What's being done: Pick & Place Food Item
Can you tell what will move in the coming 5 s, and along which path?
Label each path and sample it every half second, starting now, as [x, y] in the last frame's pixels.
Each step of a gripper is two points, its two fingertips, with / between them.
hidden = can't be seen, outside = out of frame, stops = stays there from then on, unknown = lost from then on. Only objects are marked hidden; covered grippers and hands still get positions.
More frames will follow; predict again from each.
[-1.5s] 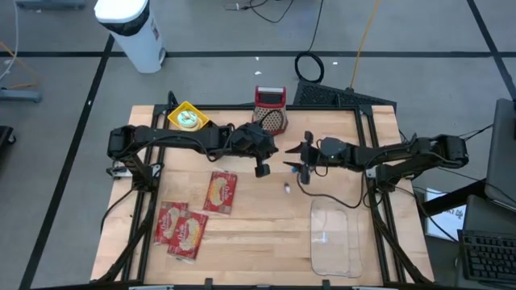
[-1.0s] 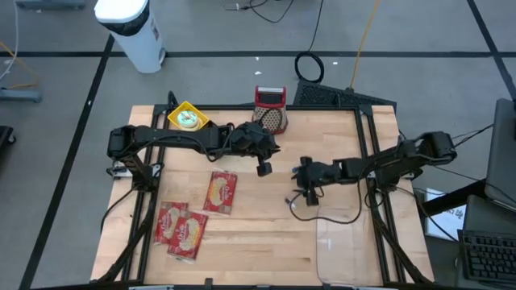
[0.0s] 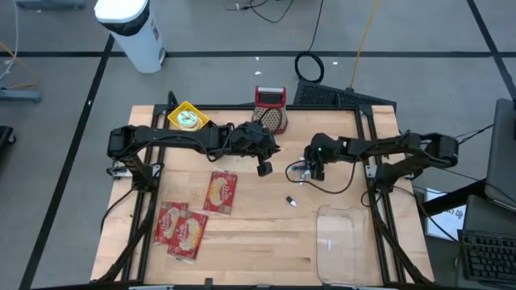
white-capped marker: [310, 161] [308, 156] [306, 151] [296, 155] [294, 157] [294, 156] [294, 156] [293, 155] [253, 138] hidden hidden
robot's left gripper: [279, 147]/[280, 150] [279, 147]/[279, 150] [280, 147]/[280, 149] [286, 148]/[287, 162] [286, 146]/[288, 161] [288, 150]/[289, 158] [288, 153]/[288, 158] [287, 150]/[288, 152] [250, 137]/[251, 139] [226, 134]/[227, 136] [207, 139]/[209, 140]
robot's right gripper: [305, 163]/[306, 156] [305, 164]/[306, 158] [304, 152]/[304, 150] [290, 157]/[290, 155] [288, 157]/[288, 155] [288, 157]/[288, 155] [288, 157]/[288, 154] [288, 156]/[288, 151] stops

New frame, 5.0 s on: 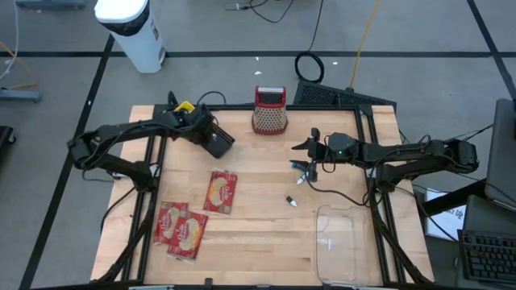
blue-capped marker: [301, 168] [301, 168] [301, 168] [301, 168] [301, 168] [301, 168] [301, 168] [301, 168] [297, 165] [291, 161] [288, 161]
robot's left gripper: [207, 139]/[209, 140] [208, 138]/[210, 139] [210, 141]/[211, 142] [207, 142]/[214, 145] [207, 142]/[215, 146] [210, 131]/[218, 137] [243, 120]/[249, 129] [252, 123]/[257, 133] [252, 123]/[257, 133] [260, 136]/[263, 147] [276, 152]/[276, 164]
robot's right gripper: [290, 159]/[291, 149] [290, 159]/[291, 149] [290, 159]/[291, 149] [290, 159]/[291, 149] [290, 159]/[291, 149] [290, 160]/[291, 149] [302, 168]/[304, 159] [302, 171]/[304, 163] [302, 166]/[303, 164] [290, 160]/[290, 158] [287, 163]/[287, 161]

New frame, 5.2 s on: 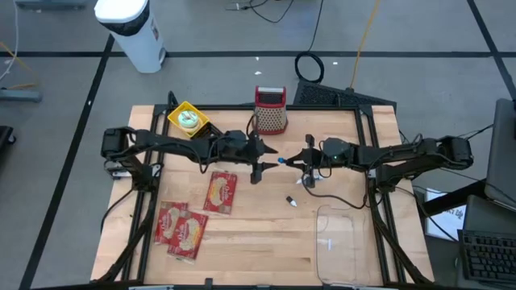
robot's left gripper: [278, 153]/[279, 165] [281, 154]/[282, 166] [285, 153]/[286, 164] [283, 153]/[284, 165] [283, 158]/[283, 161] [284, 157]/[285, 162] [285, 154]/[285, 165] [285, 159]/[285, 164] [269, 144]/[270, 147] [217, 133]/[219, 136] [203, 138]/[205, 140]

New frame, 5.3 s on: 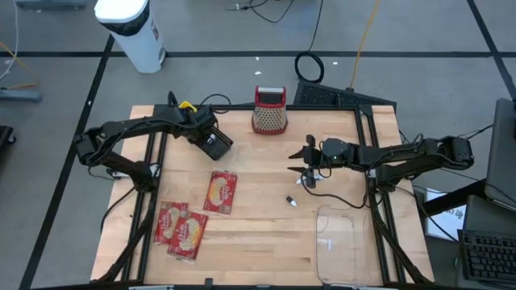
robot's left gripper: [201, 139]/[203, 141] [202, 140]/[204, 141] [202, 140]/[204, 141] [203, 139]/[205, 141] [203, 139]/[205, 141] [203, 140]/[205, 142] [202, 140]/[205, 142] [202, 140]/[206, 142] [200, 138]/[208, 143] [204, 128]/[212, 133] [230, 115]/[236, 122]
robot's right gripper: [287, 167]/[288, 158] [287, 167]/[288, 158] [287, 167]/[288, 158] [287, 167]/[288, 158] [287, 167]/[288, 158] [287, 167]/[288, 158] [287, 167]/[288, 158] [287, 167]/[288, 158] [287, 167]/[288, 158] [287, 167]/[288, 158] [309, 179]/[309, 171]

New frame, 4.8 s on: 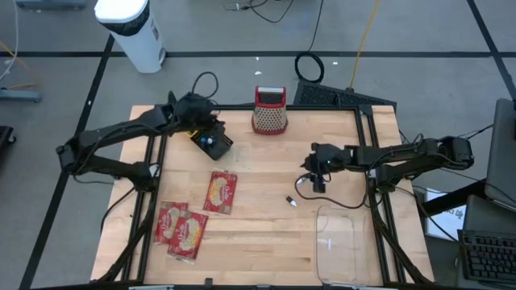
small white-tipped bottle: hidden hidden hidden hidden [317, 178] [317, 178] [315, 177] [314, 177] [308, 172] [301, 168] [292, 166]
robot's left gripper: [217, 117]/[224, 123] [242, 123]/[247, 131] [247, 126]/[252, 134] [249, 128]/[254, 136] [249, 128]/[254, 137] [249, 128]/[254, 137] [249, 128]/[254, 137] [249, 129]/[254, 137] [253, 131]/[257, 140] [276, 157]/[277, 167] [288, 162]/[288, 173]
robot's right gripper: [300, 176]/[300, 167] [316, 181]/[316, 174] [320, 183]/[321, 175] [320, 166]/[322, 158] [320, 171]/[321, 163] [319, 178]/[321, 171] [315, 180]/[316, 172] [315, 179]/[316, 175] [312, 175]/[313, 172] [294, 168]/[294, 165] [289, 167]/[289, 163]

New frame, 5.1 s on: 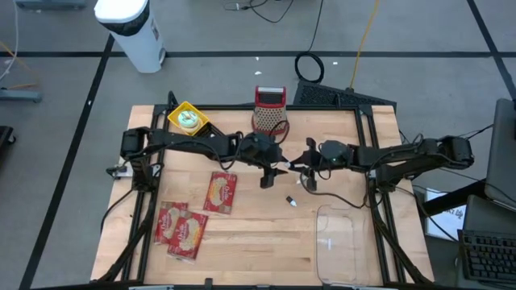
small white-tipped bottle: [290, 166] [289, 168] [289, 167] [287, 165] hidden hidden hidden [272, 137] stops
robot's left gripper: [288, 162]/[287, 172] [287, 160]/[287, 171] [287, 165]/[287, 168] [285, 163]/[285, 165] [252, 146]/[253, 148] [221, 142]/[222, 143] [219, 138]/[220, 138] [234, 135]/[236, 137] [240, 138]/[242, 141] stops
robot's right gripper: [288, 167]/[288, 164] [287, 170]/[287, 167] [287, 170]/[287, 166] [287, 170]/[287, 165] [288, 172]/[288, 166] [289, 172]/[288, 166] [288, 167]/[289, 161] [278, 151]/[281, 142] [270, 143]/[272, 134] [274, 148]/[276, 139] [275, 147]/[276, 143]

